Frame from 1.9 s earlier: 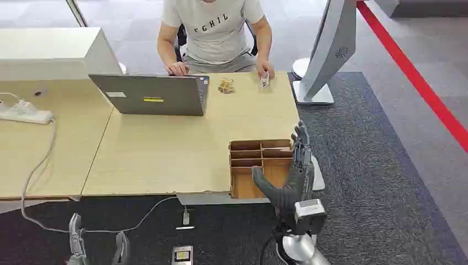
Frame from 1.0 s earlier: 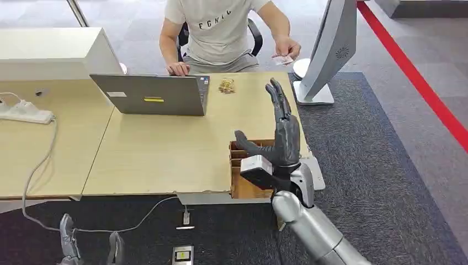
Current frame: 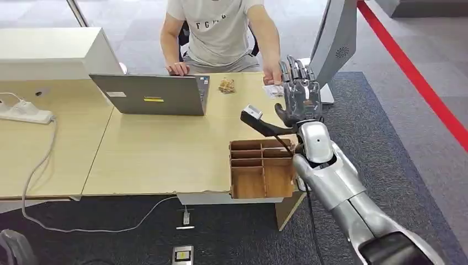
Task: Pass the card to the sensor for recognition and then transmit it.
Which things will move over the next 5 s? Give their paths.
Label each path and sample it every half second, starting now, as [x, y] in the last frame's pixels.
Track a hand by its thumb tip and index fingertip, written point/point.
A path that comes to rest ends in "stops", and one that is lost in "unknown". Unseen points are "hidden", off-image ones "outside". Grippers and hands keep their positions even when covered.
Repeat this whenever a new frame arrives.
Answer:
white ID card: [274, 91] hidden hidden hidden hidden hidden [328, 131] [328, 147] [329, 157] [329, 167] [326, 174]
left robot hand: [4, 232]/[0, 253] [17, 232]/[1, 257] [41, 230]/[17, 248] [72, 228]/[42, 230] [66, 231]/[41, 231] [37, 237]/[22, 245] [7, 243]/[4, 259] [7, 243]/[0, 263] [16, 242]/[0, 264] [7, 251]/[0, 264] outside
right robot hand: [278, 106]/[282, 61] [269, 89]/[275, 59] [267, 86]/[274, 66] [270, 92]/[276, 78] [282, 103]/[288, 92] [301, 116]/[308, 107] [319, 130]/[327, 122] [321, 149]/[327, 139] [323, 160]/[328, 148] [324, 170]/[328, 160] [322, 177]/[327, 169]
human hand on the right: [268, 81]/[277, 84] [268, 81]/[277, 85] [267, 81]/[274, 86] [267, 82]/[271, 88] [266, 83]/[270, 90] [266, 84]/[269, 91] stops

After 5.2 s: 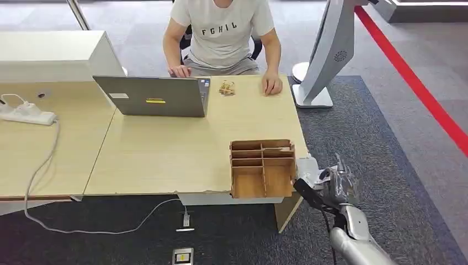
white ID card: [325, 176] [314, 154] [300, 116] [276, 98] [245, 93] [242, 97] [248, 92] [256, 86] [265, 79] [257, 80] [252, 80]
left robot hand: outside outside outside outside [1, 249]/[0, 264] [2, 246]/[0, 264] [2, 245]/[0, 264] [2, 245]/[0, 264] [1, 245]/[0, 264] [2, 238]/[0, 262] [1, 245]/[0, 264]
right robot hand: [320, 179]/[325, 171] [306, 158]/[314, 151] [292, 120]/[301, 113] [267, 101]/[276, 93] [237, 96]/[244, 87] [234, 101]/[240, 91] [240, 109]/[246, 88] [247, 116]/[256, 84] [255, 124]/[265, 79] [281, 139]/[309, 95] [273, 155]/[296, 109]
human hand on the right: [263, 87]/[267, 94] [264, 86]/[268, 93] [263, 81]/[266, 88] [249, 74]/[254, 80] [228, 68]/[235, 72] [225, 85]/[234, 93] [234, 84]/[242, 91] [247, 79]/[253, 83] [259, 73]/[265, 75] [248, 75]/[260, 88] [247, 75]/[251, 83]

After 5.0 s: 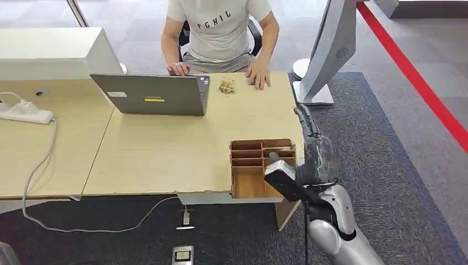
thin brown card: [277, 149] hidden [277, 149] [277, 149] [277, 149] [277, 149] [277, 149] [277, 149] [276, 148] [275, 145] [275, 136]
left robot hand: [1, 245]/[0, 264] [22, 238]/[2, 261] [24, 237]/[1, 262] [6, 243]/[0, 264] [1, 253]/[0, 264] [1, 254]/[0, 264] outside [1, 248]/[0, 264] [2, 245]/[0, 264] stops
right robot hand: [273, 155]/[296, 109] [261, 161]/[263, 126] [270, 158]/[270, 124] [288, 153]/[295, 116] [292, 160]/[298, 126] [282, 156]/[283, 122] [279, 155]/[281, 119] [276, 157]/[276, 127] [274, 154]/[273, 136] [273, 149]/[271, 141] [278, 137]/[274, 130]
human hand on the left: [189, 68]/[186, 75] [209, 50]/[208, 57] [216, 43]/[217, 50] [218, 48]/[219, 56] stops
human hand on the right: [247, 75]/[251, 83] [222, 49]/[220, 57] [211, 38]/[207, 46] [213, 42]/[209, 51] stops

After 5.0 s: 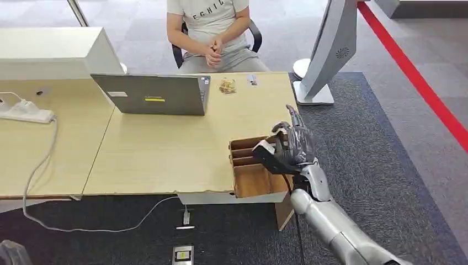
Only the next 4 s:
thin brown card: [275, 136] [266, 116] [251, 102] [235, 101] hidden [238, 103] [248, 89] [252, 71] [260, 69]
left robot hand: [5, 242]/[0, 264] [3, 245]/[0, 264] [1, 246]/[0, 264] outside [33, 241]/[6, 264] [26, 242]/[1, 264] [5, 239]/[0, 264] stops
right robot hand: [278, 137]/[274, 130] [271, 119]/[266, 112] [256, 107]/[250, 100] [235, 105]/[230, 98] [231, 105]/[226, 98] [238, 107]/[234, 100] [248, 110]/[250, 89] [243, 131]/[261, 90] [240, 152]/[271, 111]
human hand on the left: [218, 51]/[220, 59] [217, 54]/[219, 62] [218, 59]/[221, 66] [220, 63]/[222, 70] [217, 67]/[218, 72] [214, 68]/[213, 72] [214, 67]/[213, 72] [201, 64]/[199, 71] [182, 64]/[178, 71]
human hand on the right: [214, 44]/[210, 53] [214, 48]/[211, 56] [217, 51]/[215, 59] [223, 55]/[222, 63] [226, 62]/[230, 72] [227, 90]/[235, 100] [242, 82]/[247, 89] [248, 70]/[253, 75] [256, 69]/[260, 73]

